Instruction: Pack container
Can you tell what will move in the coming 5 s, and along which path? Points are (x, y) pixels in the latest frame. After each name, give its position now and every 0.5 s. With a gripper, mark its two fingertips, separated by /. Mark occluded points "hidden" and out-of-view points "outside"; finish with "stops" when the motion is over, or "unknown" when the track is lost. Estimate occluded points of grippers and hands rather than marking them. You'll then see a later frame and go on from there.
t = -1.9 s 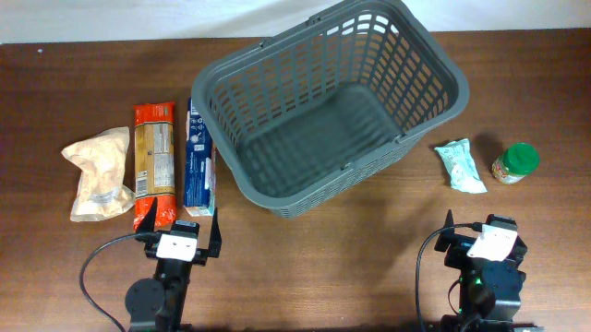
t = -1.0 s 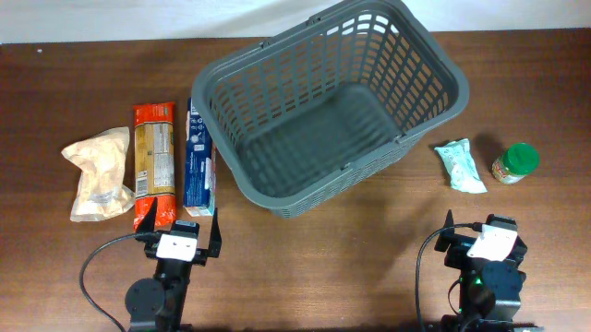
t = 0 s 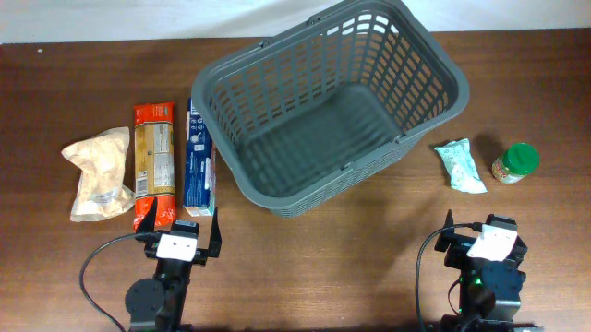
grey plastic basket: (331, 109) (331, 109) (331, 109) (331, 109) (331, 109) (331, 109) (331, 109) (331, 109) (333, 105) (336, 100) (339, 95)
robot's left gripper: (157, 201)/(210, 208) (158, 200)/(211, 207) (165, 211)/(218, 221) (122, 165)/(186, 169) (99, 93)/(173, 104) (137, 101)/(174, 109) (221, 163)/(221, 163) (285, 223)/(285, 223) (310, 216)/(310, 216) (304, 206)/(304, 206) (289, 189)/(289, 189)
robot's right gripper: (454, 214)/(504, 225) (454, 214)/(504, 225) (440, 211)/(490, 215) (450, 207)/(510, 202) (478, 134)/(548, 127) (472, 90)/(506, 94) (478, 81)/(478, 81) (456, 81)/(456, 81) (441, 87)/(441, 87) (438, 90)/(438, 90) (435, 109)/(435, 109)

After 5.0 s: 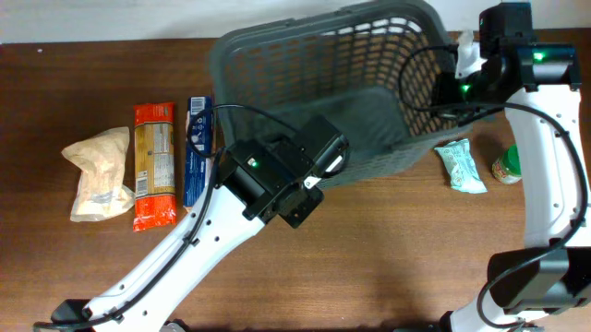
grey plastic basket: (339, 95) (349, 89) (353, 86) stops
blue tissue multipack: (199, 157) (199, 157) (199, 157) (199, 157) (199, 157) (199, 157) (200, 156) (201, 156) (183, 94) (218, 28) (308, 44)
robot's left gripper: (289, 189)/(289, 189) (276, 171)/(276, 171) (265, 154)/(265, 154) (250, 147)/(250, 147) (139, 136)/(179, 145) (155, 135)/(196, 139) (185, 148)/(220, 151) (203, 158)/(205, 158) (183, 94)/(189, 95) outside (340, 40)/(340, 48)
robot's right gripper: (435, 109)/(435, 109) (437, 114)/(437, 114) (434, 110)/(434, 110) (462, 59)/(462, 59) outside outside stops

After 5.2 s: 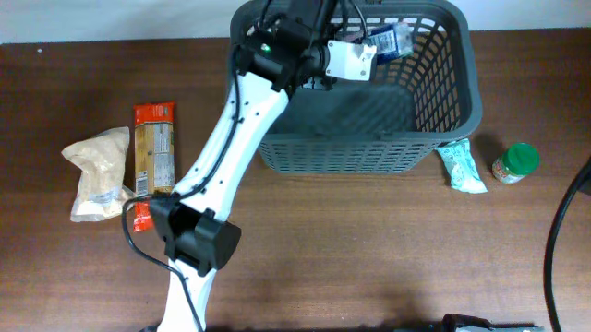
blue tissue multipack: (344, 51) (330, 82) (330, 105) stops
orange spaghetti packet: (154, 166) (154, 166) (154, 166) (154, 166) (154, 166) (154, 166) (146, 141) (136, 110) (147, 86) (243, 89) (339, 93)
robot's left gripper: (332, 47)/(332, 54) (322, 76)/(322, 82) (324, 48)/(329, 94) outside/(245, 51) (97, 115)/(150, 116) (133, 158)/(175, 153) (143, 164)/(172, 160) (153, 158)/(156, 157) (124, 59)/(128, 59) (279, 15)/(280, 19) (350, 70)/(350, 73)

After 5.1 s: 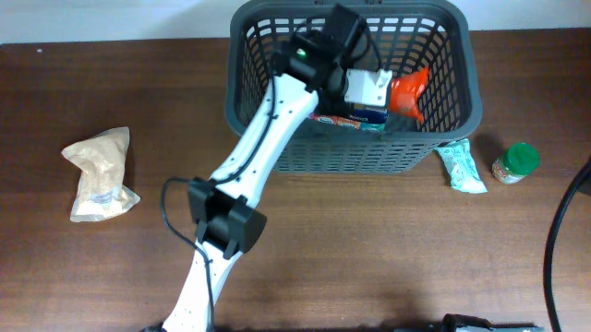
orange spaghetti packet: (358, 93) (343, 125) (341, 136) stops
beige food pouch: (100, 175) (100, 175) (100, 175) (100, 175) (100, 175) (100, 175) (98, 149) (95, 106) (113, 55) (295, 48) (382, 92)
robot's left gripper: (348, 89)/(348, 92) (341, 117)/(341, 126) (312, 62)/(331, 108) (87, 9)/(153, 35) (82, 137)/(129, 134) (80, 177)/(122, 168) (94, 181)/(118, 176) (109, 175)/(110, 175) (105, 43)/(106, 43) (300, 27)/(300, 28) (362, 88)/(362, 89)

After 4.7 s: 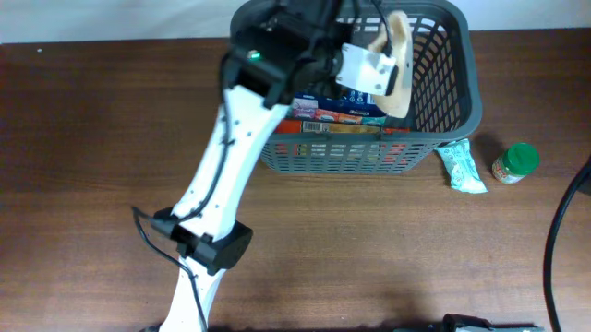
beige food pouch: (390, 65) (377, 110) (374, 114) (372, 118) stops
robot's left gripper: (352, 54)/(352, 55) (369, 107)/(369, 107) (379, 114)/(379, 115) (371, 78)/(380, 123) outside/(261, 23) (82, 61)/(147, 65) (74, 69)/(139, 71) stops
robot's right gripper: outside outside outside outside outside outside (546, 82)/outside (541, 99)/(587, 128) (510, 126)/(550, 152) (500, 151)/(536, 176) (492, 155)/(524, 178)

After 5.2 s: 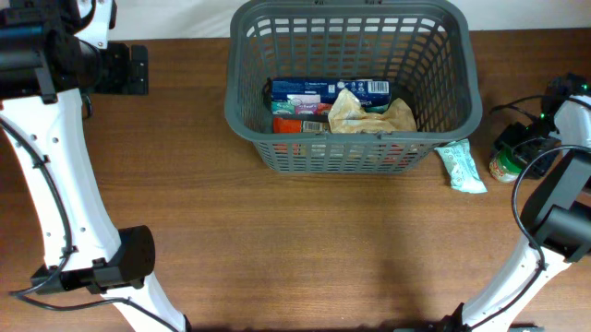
green-lidded jar: (512, 162) (509, 163) (527, 125) (511, 57) (424, 61) (392, 98) (384, 113) (392, 95) stops
robot's right gripper: (495, 157)/(521, 176) (499, 159)/(518, 173) (499, 143)/(517, 157) (526, 33)/(554, 45) (402, 60)/(429, 58) (377, 105)/(399, 104) (368, 110)/(400, 109) (447, 26)/(509, 31) (545, 65)/(587, 96) (466, 141)/(499, 159) (452, 174)/(483, 185)

